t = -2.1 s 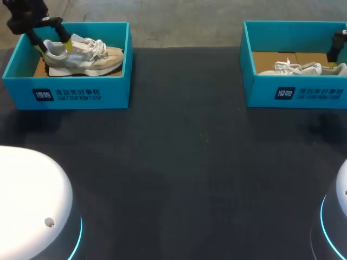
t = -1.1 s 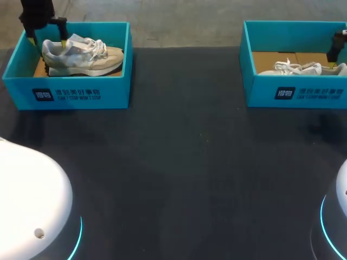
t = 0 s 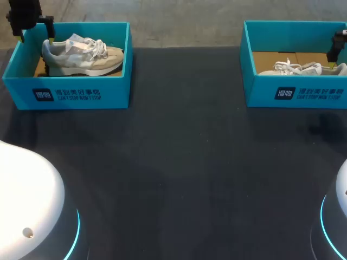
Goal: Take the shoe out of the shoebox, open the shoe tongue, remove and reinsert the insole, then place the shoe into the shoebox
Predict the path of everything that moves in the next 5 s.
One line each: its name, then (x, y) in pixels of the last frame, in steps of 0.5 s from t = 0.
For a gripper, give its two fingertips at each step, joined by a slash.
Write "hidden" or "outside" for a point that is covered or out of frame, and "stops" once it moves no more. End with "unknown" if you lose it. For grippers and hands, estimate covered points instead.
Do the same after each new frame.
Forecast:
beige and white sneaker: (82, 57) (82, 57) (82, 57) (82, 57) (82, 57) (81, 51) (77, 43) (67, 23) (64, 12) (66, 12) (70, 13)
robot's left gripper: (49, 43)/(24, 41) (52, 43)/(30, 43) (51, 47)/(33, 47) (54, 54)/(36, 54) (52, 58)/(41, 58) (48, 58)/(44, 57) (41, 47)/(37, 47) (30, 26)/(25, 26) (24, 14)/(19, 14) (23, 15)/(19, 14) (28, 14)/(24, 14)

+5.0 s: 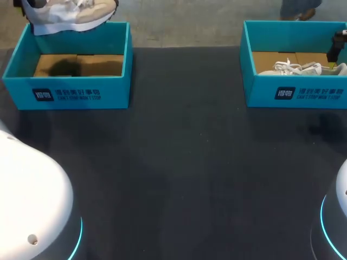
beige and white sneaker: (69, 13) (79, 19) (93, 31) (111, 49) (129, 68) (145, 85) (160, 101) (167, 111) (169, 123) (170, 140) (171, 152)
robot's left gripper: (28, 14)/(23, 14) (35, 19)/(30, 19) (45, 32)/(40, 32) (56, 48)/(51, 47) (75, 72)/(70, 72) (95, 91)/(89, 91) (109, 110)/(104, 109) (109, 113)/(103, 113) (109, 117)/(103, 117) (116, 142)/(111, 142) (120, 158)/(115, 157)

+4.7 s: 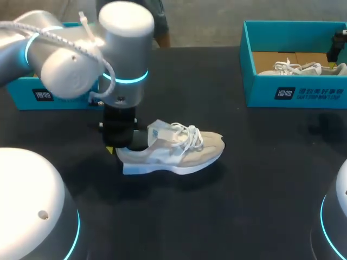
beige and white sneaker: (170, 149) (172, 155) (173, 160) (175, 164) stops
robot's left gripper: (118, 151)/(113, 151) (122, 161)/(117, 161) (125, 165)/(120, 165) (140, 160)/(114, 161) (132, 147)/(102, 157) (115, 142)/(88, 159) (109, 140)/(84, 160) (109, 143)/(86, 165) (97, 136)/(82, 162) (88, 141)/(80, 167) (85, 150)/(80, 176)

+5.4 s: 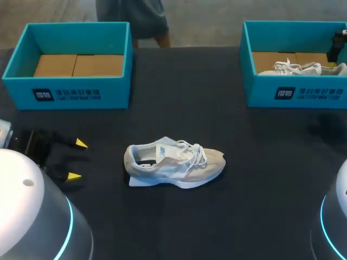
robot's left gripper: (86, 150)/(80, 175) (85, 150)/(80, 175) (90, 149)/(85, 174) (108, 151)/(105, 176) (125, 149)/(123, 173) (133, 153)/(131, 177) (140, 154)/(138, 177) (142, 157)/(139, 177) stops
robot's right gripper: (332, 68)/outside (332, 68)/outside (332, 68)/outside (332, 68)/outside (332, 68)/outside (332, 68)/outside (332, 68)/outside (332, 68)/outside (332, 68)/outside (329, 67)/outside (296, 79)/(328, 82)

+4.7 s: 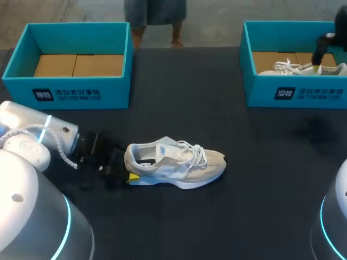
robot's right gripper: (317, 71)/outside (283, 86)/(316, 89) (252, 104)/(285, 106) (217, 120)/(250, 119) (185, 130)/(217, 128) (169, 137)/(200, 133) (168, 136)/(199, 133) (160, 138)/(191, 135) (147, 146)/(178, 141) (147, 155)/(175, 148) (151, 159)/(179, 152)

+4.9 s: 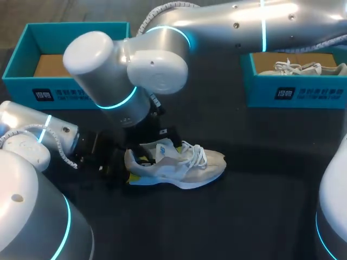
robot's right gripper: (150, 158)/(177, 151) (158, 159)/(184, 152) (161, 158)/(186, 149) (168, 155)/(186, 149) (175, 149)/(182, 147) (184, 148)/(185, 148) (197, 148)/(198, 148) (209, 149)/(210, 149) (214, 156)/(220, 156) (212, 159)/(225, 161) (199, 151)/(229, 153)

